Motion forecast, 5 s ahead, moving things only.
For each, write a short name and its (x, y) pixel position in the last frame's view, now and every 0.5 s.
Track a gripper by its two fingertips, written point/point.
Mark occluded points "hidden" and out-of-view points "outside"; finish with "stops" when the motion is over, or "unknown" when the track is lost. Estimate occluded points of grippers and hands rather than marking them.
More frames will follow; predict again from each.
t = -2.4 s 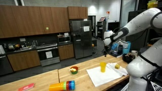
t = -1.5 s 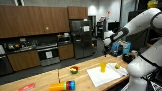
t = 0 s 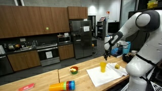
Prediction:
yellow plastic cup: (103, 67) (103, 67) (103, 67) (103, 67) (103, 67) (104, 66) (107, 63) (110, 60) (113, 56) (116, 56) (121, 58)
gripper: (109, 57)/(106, 60) (108, 60)/(104, 62) (107, 62)/(103, 64) (105, 63)/(104, 63) (105, 63)/(105, 63) (106, 62)/(106, 63) (107, 56)/(107, 56) (112, 53)/(112, 53) (116, 54)/(116, 54) (119, 54)/(119, 54) (125, 56)/(124, 56)

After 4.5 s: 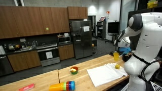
yellow plastic cup: (116, 56) (121, 59) (122, 60) (122, 61) (123, 62) (124, 62) stops
gripper: (119, 54)/(119, 54) (125, 57)/(125, 57) (126, 58)/(125, 58) (126, 59)/(125, 59) (127, 59)/(127, 59) (128, 59)/(126, 59) (128, 59)/(125, 59) (130, 59)/(123, 59) (126, 57)/(120, 57) (116, 59)/(111, 61) (106, 63)/(100, 65)

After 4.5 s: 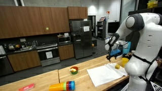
gripper: (116, 59)/(110, 62) (105, 64)/(100, 65) (98, 64)/(93, 65) (98, 64)/(93, 65) (97, 66)/(92, 67) (95, 67)/(90, 68) (92, 67)/(88, 69) (87, 66)/(84, 69) (84, 65)/(80, 68) (84, 66)/(80, 69) (82, 65)/(78, 68)

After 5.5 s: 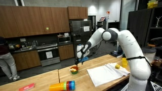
green and orange bowl with contents: (74, 70) (74, 70) (74, 70) (76, 70) (79, 68) (85, 65) (90, 61) (99, 60) (107, 59) (113, 57) (115, 56)
gripper: (82, 64)/(77, 66) (82, 66)/(77, 67) (81, 68)/(76, 70) (80, 70)/(79, 70) (83, 67)/(82, 67) (88, 63)/(87, 64) (94, 60)/(94, 60) (103, 60)/(102, 60) (112, 60)/(111, 60) (117, 59)/(117, 58) (117, 58)/(117, 58)

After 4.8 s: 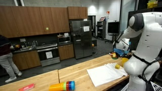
green and orange bowl with contents: (115, 56) (114, 57) (115, 60) (115, 62) (115, 63) stops
gripper: (118, 58)/(117, 58) (117, 60)/(117, 59) (118, 62)/(117, 62) (117, 63)/(117, 62) (118, 63)/(116, 61) (118, 63)/(116, 61) (115, 61)/(110, 60) (113, 60)/(107, 60) (113, 60)/(107, 60) (114, 60)/(108, 60) (117, 61)/(111, 62)

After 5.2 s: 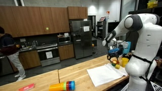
gripper: (118, 61)/(111, 63) (118, 61)/(112, 63) (117, 62)/(111, 65) (108, 66)/(104, 70) (102, 67)/(100, 70) (102, 67)/(100, 70) (98, 69)/(98, 73) (90, 74)/(89, 78) (89, 74)/(88, 78) (88, 75)/(87, 78) (83, 79)/(82, 83)

